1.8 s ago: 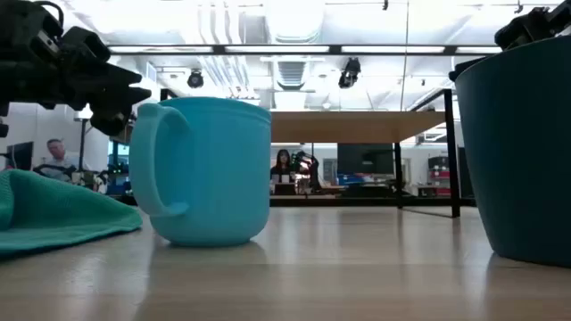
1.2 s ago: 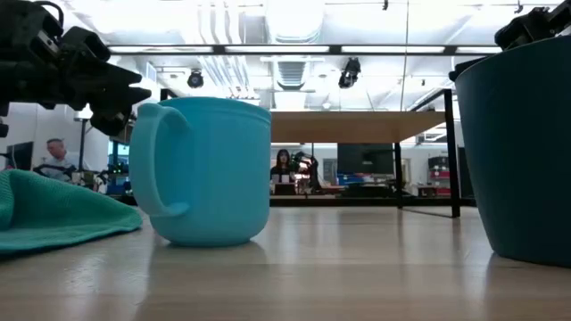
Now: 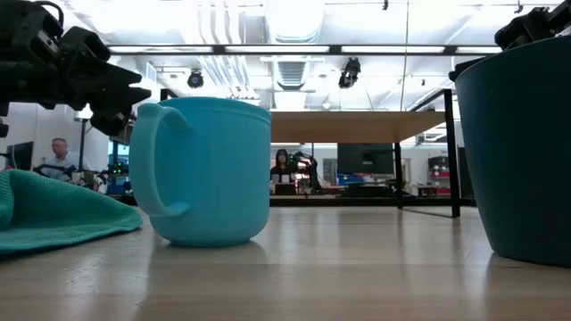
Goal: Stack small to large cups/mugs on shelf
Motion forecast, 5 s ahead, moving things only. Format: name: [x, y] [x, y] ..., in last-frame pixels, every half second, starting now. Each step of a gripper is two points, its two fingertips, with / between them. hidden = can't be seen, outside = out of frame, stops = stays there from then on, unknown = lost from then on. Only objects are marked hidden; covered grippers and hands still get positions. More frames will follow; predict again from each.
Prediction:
robot's left gripper: [143, 105]/[134, 94] [143, 105]/[134, 94] [143, 105]/[134, 94] [154, 57]/[147, 44] outside outside outside outside outside outside outside
robot's right gripper: [453, 71]/[449, 76] [453, 71]/[449, 76] [453, 71]/[449, 77] [459, 13]/[455, 20] outside outside outside outside outside outside/[469, 8] [486, 49]/[482, 57]

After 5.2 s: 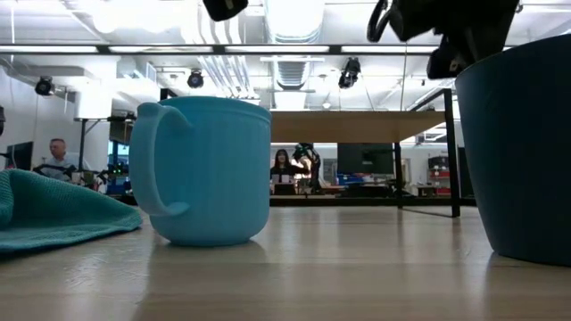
clear glass mug: hidden hidden hidden hidden hidden hidden hidden hidden hidden [344, 2] [294, 11]
robot's right gripper: [488, 79]/[483, 85] [501, 114]/[495, 119] [505, 148]/[498, 150] [511, 142]/[505, 144] [519, 129]/[511, 133] [521, 123]/[512, 129] [514, 135]/[495, 143] [538, 162]/[516, 167] [513, 146]/[513, 146] outside [308, 0]/[308, 0]

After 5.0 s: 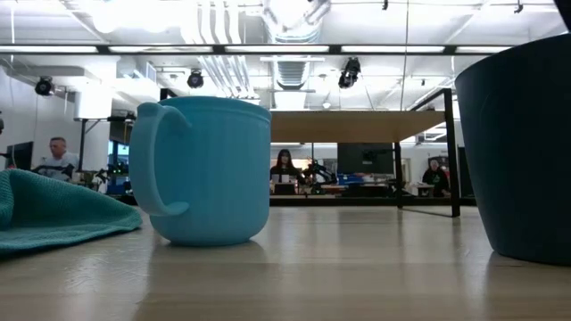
clear glass mug: [294, 11] [265, 9] [276, 30] [286, 52] [300, 64] [327, 38] [373, 61] [396, 83] [384, 87] [377, 89] [378, 89]
robot's right gripper: [308, 0]/[308, 0] [278, 4]/[278, 4] [263, 47]/[263, 47] [282, 61]/[282, 61] [320, 64]/[320, 64] [338, 27]/[338, 27] [371, 60]/[371, 60] [394, 72]/[394, 72] [376, 80]/[376, 80] [367, 94]/[366, 95] [365, 89]/[362, 89]

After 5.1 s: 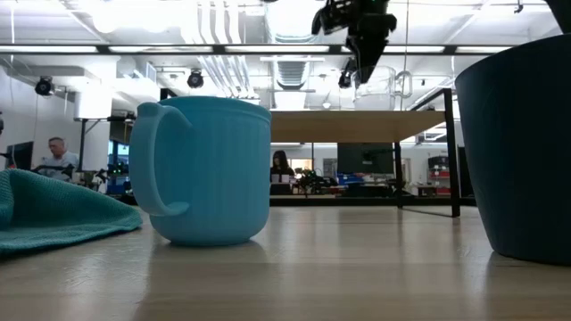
light blue mug: [204, 170] [204, 170] [204, 170] [204, 170] [204, 170] [204, 170] [204, 170] [202, 170] [200, 170] [271, 11] [274, 30]
robot's left gripper: outside outside outside outside [225, 45]/[218, 21] [222, 62]/[219, 35] [203, 101]/[201, 79] [204, 134]/[204, 117] [205, 166]/[207, 155] [253, 31]/[253, 31] [263, 40]/[263, 40]
robot's right gripper: [362, 84]/[360, 84] [353, 12]/[354, 19] outside outside outside outside stops

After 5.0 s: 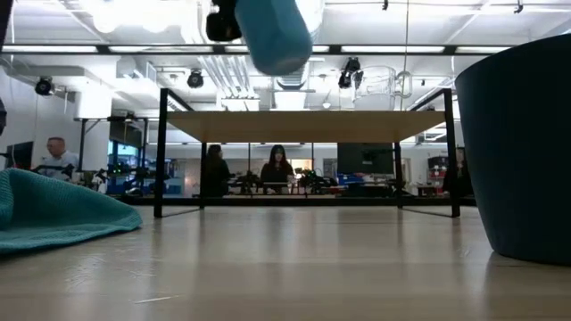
light blue mug: [274, 30] [302, 48] [298, 63] [294, 77] [302, 86] [310, 86] stops
robot's left gripper: [263, 40]/[263, 40] [289, 53]/[289, 53] [287, 77]/[287, 77] [284, 82]/[284, 82] [292, 84]/[293, 83] [297, 82]/[300, 79] [300, 33]/[303, 28] outside outside outside outside
robot's right gripper: outside outside outside outside outside outside outside outside [448, 16]/[445, 25] [471, 49]/[467, 63] [498, 37]/[489, 62]

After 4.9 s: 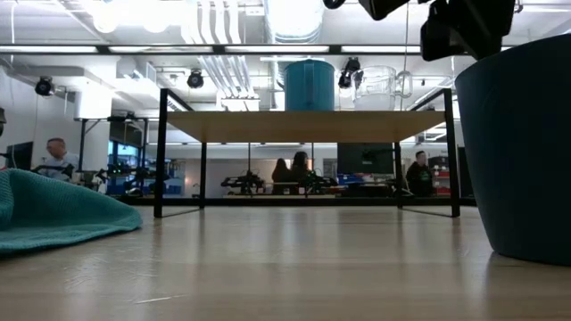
dark teal cup: [537, 152] [538, 151] [537, 151] [527, 123] [443, 48] [319, 0] [282, 1] [269, 3] [254, 24] [245, 41] [265, 24]
robot's right gripper: [498, 39]/[489, 63] [498, 43]/[489, 68] [524, 89]/[514, 109] [517, 150]/[507, 159] [466, 49]/[466, 50] outside [299, 6]/[299, 6] [286, 1]/[286, 1] [260, 23]/[260, 23] [253, 44]/[253, 44] [275, 44]/[275, 44]

